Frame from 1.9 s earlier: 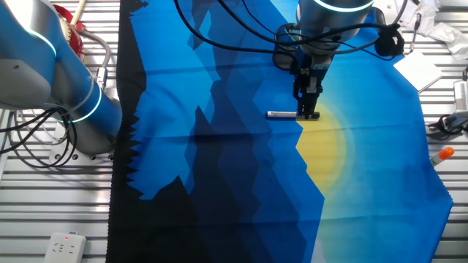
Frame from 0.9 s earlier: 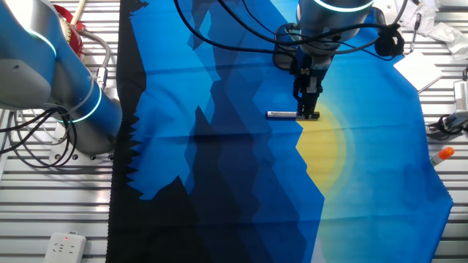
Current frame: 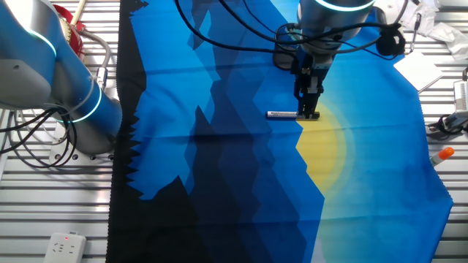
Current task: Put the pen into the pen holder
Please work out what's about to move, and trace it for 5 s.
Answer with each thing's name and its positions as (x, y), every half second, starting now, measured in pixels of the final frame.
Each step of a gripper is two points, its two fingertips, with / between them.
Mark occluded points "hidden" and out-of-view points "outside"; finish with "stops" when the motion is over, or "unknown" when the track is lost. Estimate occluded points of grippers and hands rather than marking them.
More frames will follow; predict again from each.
gripper: (297, 77)/(301, 114) (302, 84)/(303, 110) (301, 94)/(301, 103) (302, 99)/(302, 99) (301, 99)/(301, 99) (302, 99)/(302, 99) (301, 99)/(301, 99) (300, 98)/(300, 98) (297, 98)/(297, 98) stops

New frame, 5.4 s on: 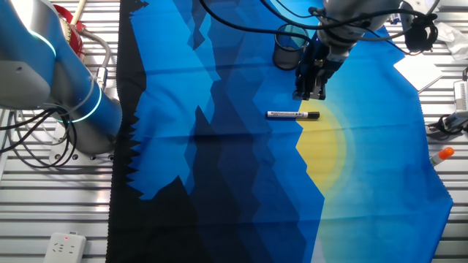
gripper: (296, 98)/(296, 98) (296, 99)/(296, 99) (296, 99)/(296, 99) (296, 99)/(296, 99) (296, 99)/(296, 99) (296, 99)/(296, 99) (296, 98)/(296, 98) (295, 97)/(295, 97) (295, 102)/(295, 102) (290, 110)/(290, 110) (290, 109)/(290, 109)

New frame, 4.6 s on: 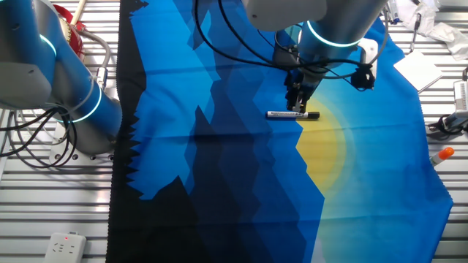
black and white marker pen: (292, 115) (292, 115) (292, 115) (292, 115) (292, 115) (292, 115) (293, 118) (297, 105) (312, 96) (328, 87) (328, 73)
gripper: (290, 110)/(290, 110) (289, 108)/(289, 108) (288, 106)/(286, 112) (286, 107)/(285, 113) (285, 109)/(284, 115) (278, 115)/(277, 121) (278, 116)/(277, 120) (280, 106)/(280, 109) (294, 95)/(294, 99) (308, 84)/(308, 88) (308, 68)/(307, 72)

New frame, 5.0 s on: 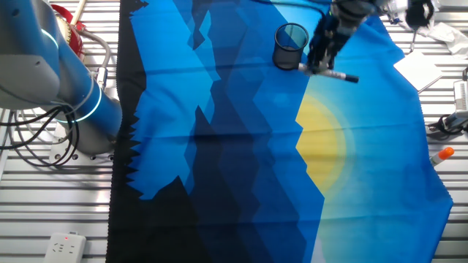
black and white marker pen: (328, 73) (325, 61) (320, 55) (318, 53) (318, 53) stops
gripper: (308, 67)/(307, 71) (306, 59)/(306, 63) (301, 52)/(300, 56) stops

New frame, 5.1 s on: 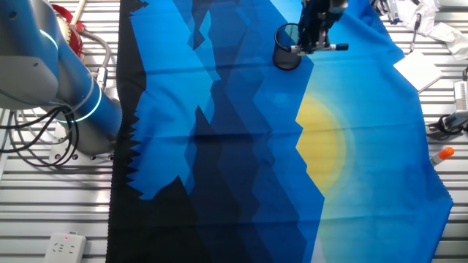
black and white marker pen: (319, 48) (314, 29) (309, 30) (303, 35) (303, 36) (303, 37) (304, 36) (297, 36) (286, 36) (284, 35) (282, 32)
gripper: (299, 51)/(299, 55) (297, 34)/(298, 38) (290, 34)/(291, 38) (286, 38)/(286, 42) (285, 39)/(286, 42) (286, 39)/(286, 42) (286, 38)/(287, 42) (281, 39)/(282, 43) (268, 38)/(268, 41) stops

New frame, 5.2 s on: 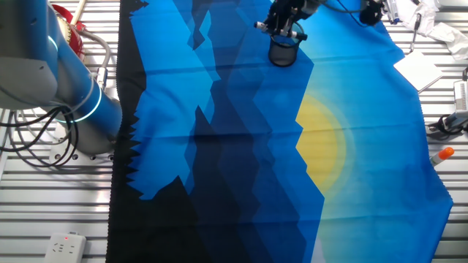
black and white marker pen: (281, 31) (281, 28) (282, 27) (282, 27) (280, 26) (279, 24) (275, 24) stops
gripper: (264, 31)/(263, 35) (264, 30)/(264, 34) (265, 31)/(265, 34) (265, 31)/(265, 35) (265, 31)/(265, 34) (261, 26)/(261, 30) (257, 24)/(256, 28) (256, 23)/(255, 28) (257, 23)/(256, 27) (259, 26)/(258, 30) (258, 26)/(257, 32)

